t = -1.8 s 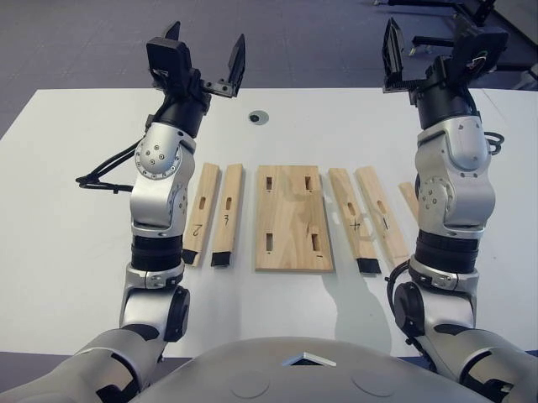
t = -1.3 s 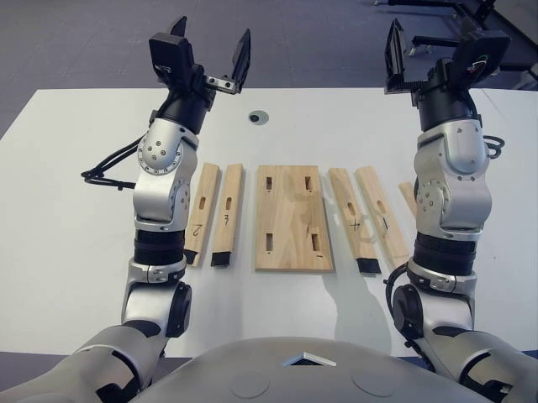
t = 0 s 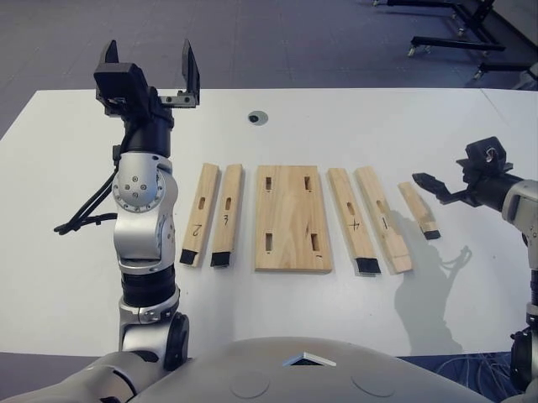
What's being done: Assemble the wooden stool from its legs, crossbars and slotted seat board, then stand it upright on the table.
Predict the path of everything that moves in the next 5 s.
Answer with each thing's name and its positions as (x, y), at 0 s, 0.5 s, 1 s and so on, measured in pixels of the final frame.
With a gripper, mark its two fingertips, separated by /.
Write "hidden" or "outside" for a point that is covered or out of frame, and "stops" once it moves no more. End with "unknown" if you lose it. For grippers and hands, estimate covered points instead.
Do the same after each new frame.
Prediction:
short wooden crossbar: (419, 210) (419, 210) (419, 210) (421, 211) (387, 98) (319, 46) (295, 86) (289, 103) (291, 100) (294, 99) (292, 96)
left gripper: (113, 39)/(187, 39) (119, 44)/(191, 42) (123, 45)/(193, 44) (107, 46)/(171, 29) (169, 51)/(219, 37) (281, 58)/(312, 65) (276, 51)/(301, 47) (287, 60)/(318, 54) (288, 57)/(310, 52) (284, 56)/(298, 51) (273, 52)/(287, 46)
right gripper: (413, 175)/(461, 160) (410, 217)/(451, 207) (412, 225)/(437, 220) (425, 228)/(438, 223) (386, 131)/(403, 122) (323, 99)/(340, 84) (305, 126)/(321, 110) (301, 136)/(315, 121) (300, 134)/(314, 119) (300, 134)/(315, 118) (299, 130)/(317, 113)

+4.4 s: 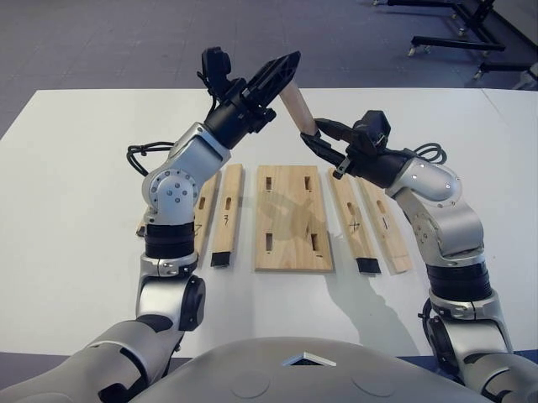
short wooden crossbar: (294, 100) (292, 96) (270, 98) (215, 120) (192, 158) (192, 175) (200, 177) stops
left gripper: (286, 57)/(300, 52) (275, 53)/(289, 47) (251, 57)/(265, 53) (204, 83)/(217, 82) (188, 125)/(198, 127) (187, 146)/(196, 148) (199, 150)/(207, 150) stops
right gripper: (300, 134)/(314, 119) (299, 131)/(317, 114) (303, 143)/(324, 119) (317, 147)/(341, 124) (324, 129)/(352, 111) (321, 133)/(347, 115) (326, 125)/(352, 109) (331, 125)/(357, 111) stops

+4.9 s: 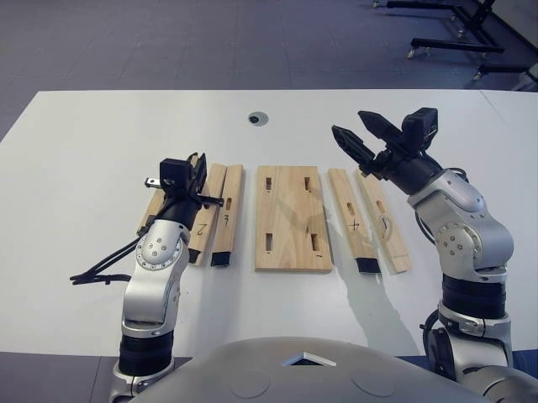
left gripper: (196, 153)/(204, 154) (199, 147)/(207, 148) (198, 152)/(205, 153) (199, 155)/(207, 156) (195, 153)/(203, 154) (196, 155)/(204, 156) (197, 156)/(205, 157) (196, 160)/(204, 161) (170, 172)/(207, 173) (156, 106)/(201, 111) (155, 86)/(199, 87)

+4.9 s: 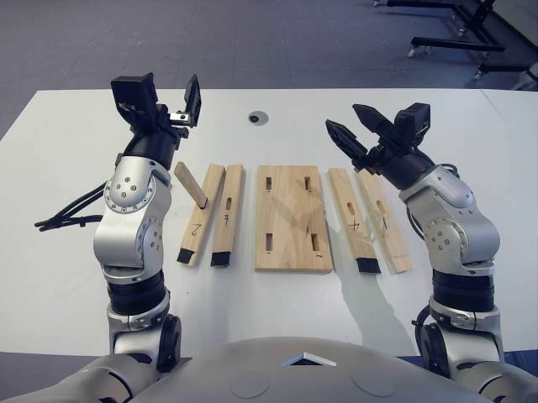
left gripper: (151, 73)/(195, 74) (172, 139)/(213, 141) (169, 141)/(210, 144) (145, 80)/(188, 84) (161, 86)/(202, 91) (180, 84)/(224, 93) (163, 104)/(209, 116) (158, 204)/(193, 213) (164, 223)/(197, 230) (172, 241)/(203, 247) (182, 235)/(207, 240)
right gripper: (326, 120)/(353, 105) (321, 120)/(347, 104) (318, 119)/(344, 103) (317, 119)/(343, 102) (314, 115)/(340, 97) (315, 112)/(342, 95) (324, 130)/(351, 120) (320, 151)/(346, 146) (309, 153)/(335, 145) (310, 151)/(336, 143) (308, 145)/(335, 136)

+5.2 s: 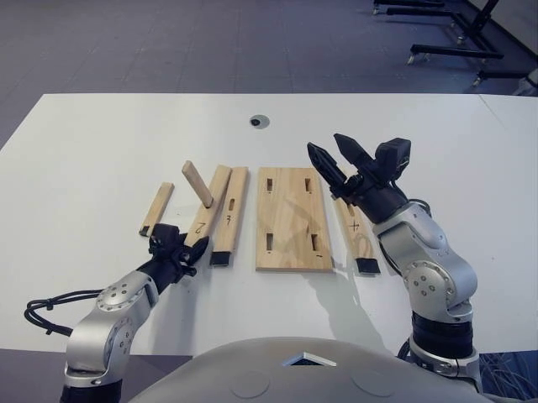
short wooden crossbar: (198, 184) (206, 185) (189, 137) (173, 90) (181, 72) (206, 74) (231, 76) (231, 75) stops
wooden leg marked 2: (207, 213) (214, 212) (215, 163) (216, 114) (235, 97) (267, 100) (299, 102) stops
left gripper: (187, 233)/(208, 237) (190, 232)/(210, 238) (191, 196)/(212, 199) (192, 160)/(214, 160) (203, 152)/(224, 153) (221, 161)/(240, 167) (240, 170)/(256, 181) (240, 170)/(256, 181) (240, 170)/(257, 181) (240, 170)/(257, 181) (238, 166)/(254, 176)
right gripper: (308, 143)/(335, 133) (308, 138)/(335, 129) (316, 115)/(338, 110) (324, 92)/(342, 91) (318, 79)/(330, 78) (303, 73)/(306, 71) (288, 67)/(282, 63) (292, 80)/(284, 76) (296, 89)/(288, 85) (307, 81)/(298, 80) (311, 75)/(305, 78)

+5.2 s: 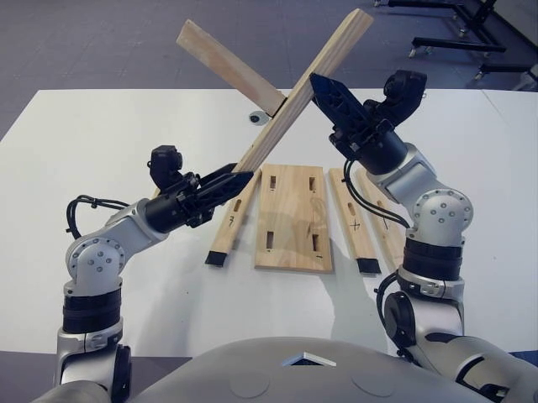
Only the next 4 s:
short wooden crossbar: (231, 68) (262, 47) (285, 113) (296, 129) (296, 141) (294, 149) (293, 152) (285, 156) (276, 160)
wooden leg marked 2: (298, 98) (322, 81) (340, 111) (349, 127) (344, 141) (343, 148) (341, 151) (332, 154) (322, 159)
slotted wooden seat board: (293, 219) (293, 219) (293, 219) (293, 219) (292, 220) (289, 223) (286, 228) (279, 235) (271, 242)
left gripper: (236, 164)/(253, 173) (225, 155)/(227, 161) (200, 156)/(204, 159) (203, 162)/(207, 166) (203, 165)/(208, 169) (204, 166)/(209, 170) (208, 169)/(213, 175) (211, 173)/(216, 179) (214, 178)/(219, 183)
right gripper: (311, 74)/(306, 78) (337, 58)/(338, 61) (332, 121)/(346, 101) (344, 137)/(358, 116) (339, 148)/(354, 126) (338, 154)/(352, 134) (337, 155)/(350, 137) (330, 157)/(342, 140) (320, 160)/(333, 142)

